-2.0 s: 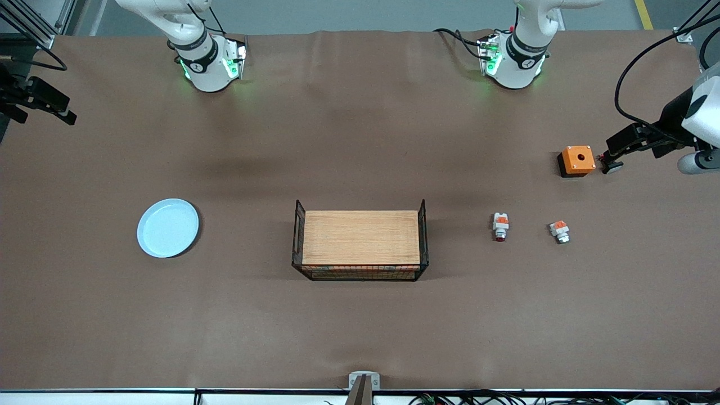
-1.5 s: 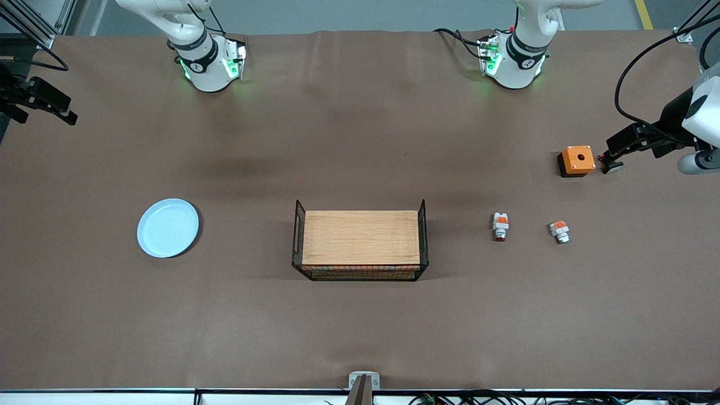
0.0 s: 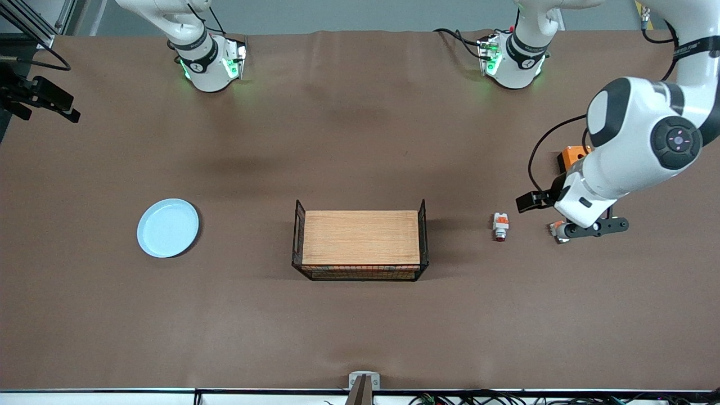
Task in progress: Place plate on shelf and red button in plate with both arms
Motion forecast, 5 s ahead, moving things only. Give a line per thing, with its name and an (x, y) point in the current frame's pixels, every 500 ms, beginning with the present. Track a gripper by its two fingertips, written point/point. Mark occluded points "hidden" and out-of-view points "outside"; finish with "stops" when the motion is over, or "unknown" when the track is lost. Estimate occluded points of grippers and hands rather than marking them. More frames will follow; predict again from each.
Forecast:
red push button: (501, 226) (501, 226) (501, 226) (501, 226) (501, 226) (501, 226) (503, 227) (513, 229) (531, 224) (536, 216) (518, 209)
robot's left gripper: (520, 210)/(555, 206) (505, 220)/(536, 216) (494, 227)/(523, 225) (488, 227)/(517, 227) (487, 228)/(510, 229) (492, 228)/(505, 229) (494, 229)/(507, 230) (504, 233)/(517, 234) (526, 224)/(541, 224) (529, 218)/(543, 212) (510, 214)/(522, 204)
robot's right gripper: (32, 116)/(77, 119) (32, 116)/(77, 118) (48, 138)/(90, 141) (43, 177)/(81, 180) (63, 212)/(98, 215) (86, 227)/(118, 230) (102, 234)/(130, 236) (117, 236)/(143, 238) (126, 230)/(150, 232) (135, 229)/(148, 230) (141, 229)/(143, 230)

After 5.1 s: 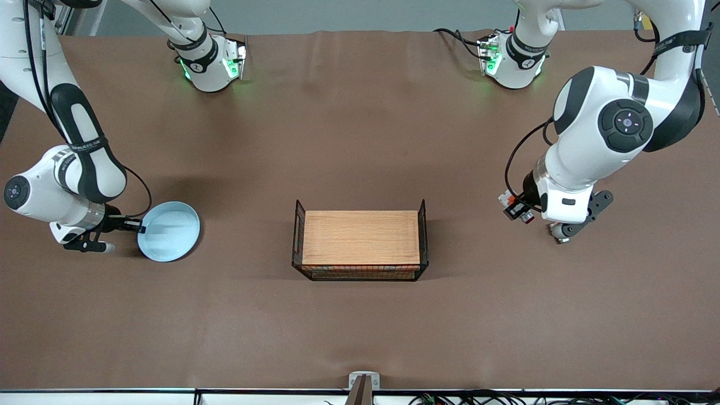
light blue plate: (169, 232) (164, 237) (150, 230) (158, 220) (205, 206) (260, 198) (314, 191) (337, 200) (350, 215) (357, 224) (358, 227)
red push button: (516, 208) (500, 207) (477, 206) (469, 207) (451, 201) (447, 200) (444, 199) (444, 200) (444, 202) (438, 206) (421, 216)
robot's left gripper: (509, 214)/(521, 204) (496, 215)/(505, 203) (470, 216)/(477, 203) (466, 218)/(473, 203) (449, 211)/(453, 196) (449, 212)/(452, 196) (440, 209)/(444, 194) (444, 211)/(447, 196) (444, 212)/(447, 196) (440, 219)/(442, 203) (420, 229)/(422, 213)
robot's right gripper: (141, 230)/(142, 230) (134, 234)/(135, 234) (114, 222)/(115, 222) (128, 197)/(129, 197) (183, 168)/(183, 169) (260, 146)/(260, 147) (319, 142)/(319, 143) (346, 163)/(346, 164) (360, 179)/(360, 180) (364, 189)/(364, 190) (365, 193)/(364, 194)

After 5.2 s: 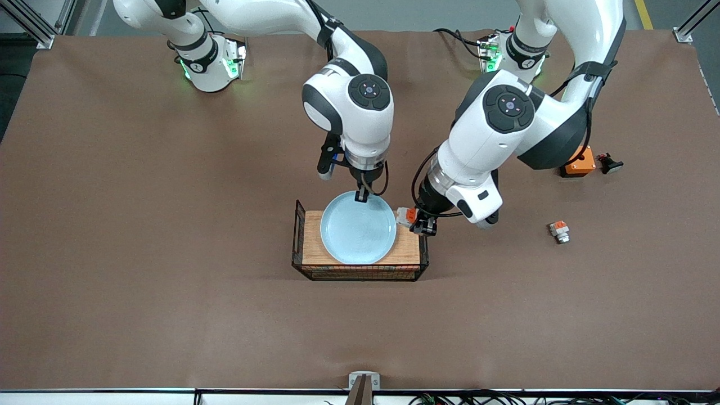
red push button: (414, 219) (406, 221) (398, 223) (388, 224) (370, 221) (358, 228) (356, 231) stops
robot's left gripper: (414, 230)/(415, 214) (399, 234)/(400, 219) (392, 236)/(394, 220) (387, 234)/(390, 219) (366, 229)/(369, 214) (352, 237)/(356, 224) (353, 241)/(357, 228) (353, 248)/(359, 225) (354, 250)/(361, 219) (408, 231)/(418, 196) (496, 209)/(527, 183)
robot's right gripper: (365, 194)/(365, 195) (367, 194)/(365, 204) (363, 184)/(361, 214) (318, 183)/(334, 214) (220, 185)/(254, 208) (108, 194)/(151, 205) (61, 183)/(106, 190) (81, 179)/(122, 184) (68, 178)/(112, 180) (55, 157)/(101, 159) (47, 136)/(95, 138)

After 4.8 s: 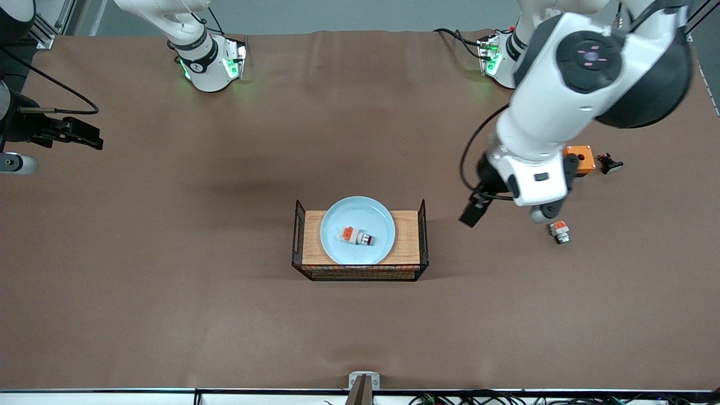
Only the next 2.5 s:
robot's left gripper: (463, 220)/(482, 186) (533, 206)/(570, 186) (584, 192)/(625, 180) (592, 174)/(633, 164) (627, 165)/(672, 160) (638, 167)/(686, 163)
robot's right gripper: (54, 143)/(100, 145) (41, 125)/(89, 127) (45, 126)/(93, 127) (35, 128)/(81, 129) (36, 121)/(82, 121) (37, 118)/(84, 117)

